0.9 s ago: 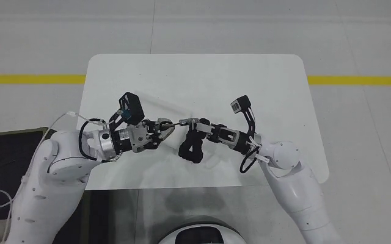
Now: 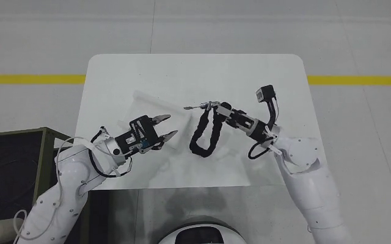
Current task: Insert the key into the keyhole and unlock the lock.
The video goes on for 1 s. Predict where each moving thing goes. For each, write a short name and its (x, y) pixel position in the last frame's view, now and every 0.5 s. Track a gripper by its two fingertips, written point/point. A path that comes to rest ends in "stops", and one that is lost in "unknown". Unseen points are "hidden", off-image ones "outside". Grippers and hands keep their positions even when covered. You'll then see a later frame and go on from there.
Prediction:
black chain lock: (208, 128) (228, 118) (231, 118)
small metal key: (192, 108) hidden (234, 104)
robot's left gripper: (168, 112)/(177, 130) (157, 102)/(179, 144) (157, 102)/(179, 144)
robot's right gripper: (216, 108)/(216, 108) (237, 111)/(237, 110) (247, 105)/(248, 105)

